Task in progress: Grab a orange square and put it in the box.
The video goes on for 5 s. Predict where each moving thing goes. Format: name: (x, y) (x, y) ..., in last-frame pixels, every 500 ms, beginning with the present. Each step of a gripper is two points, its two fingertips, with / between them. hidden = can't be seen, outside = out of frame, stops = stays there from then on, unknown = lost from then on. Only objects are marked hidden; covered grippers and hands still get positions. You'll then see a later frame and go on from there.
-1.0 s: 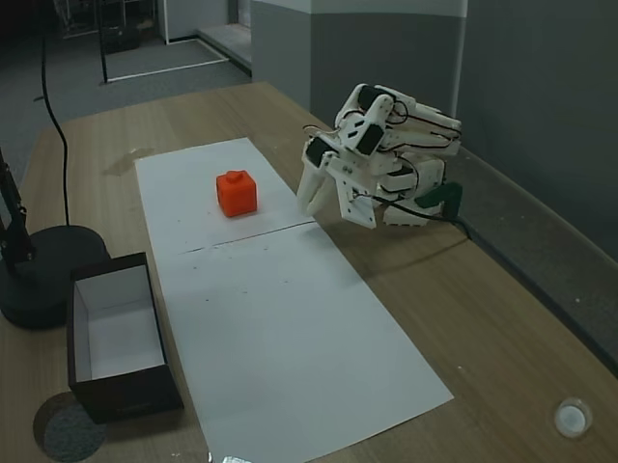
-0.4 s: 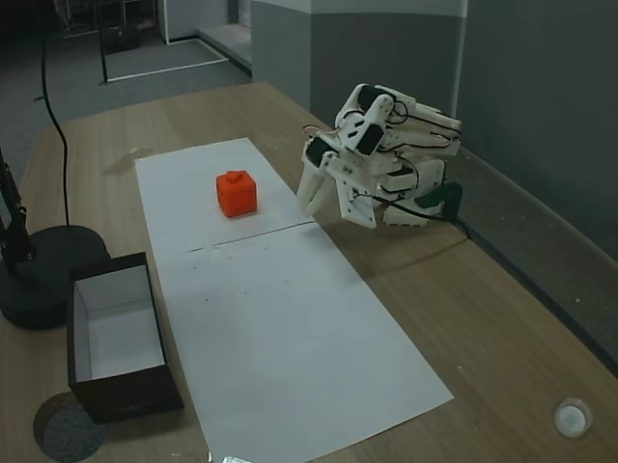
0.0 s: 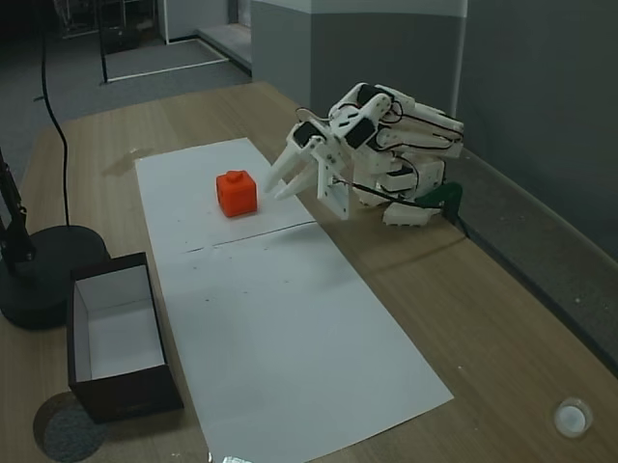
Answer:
orange cube: (237, 193) (237, 193) (237, 193) (237, 193) (237, 193) (241, 193) (214, 168) (190, 131) (114, 235) (112, 294) (109, 354)
white robot gripper: (266, 191)/(276, 198) (237, 113)/(265, 152) (235, 111)/(275, 145) (219, 149)/(267, 167) (205, 187)/(257, 191) (222, 194)/(256, 193) (197, 170)/(235, 166) (175, 122)/(217, 126) (96, 224)/(137, 226) (96, 230)/(144, 235) (96, 235)/(150, 244)

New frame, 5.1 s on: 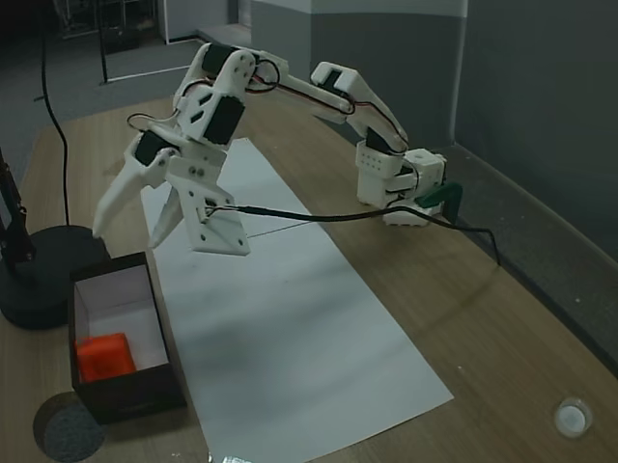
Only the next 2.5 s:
white robot gripper: (96, 236)/(152, 246) (185, 95)/(193, 98) (269, 19)/(272, 25) (325, 24)/(325, 31) (331, 39)/(330, 46) (311, 57)/(310, 64)

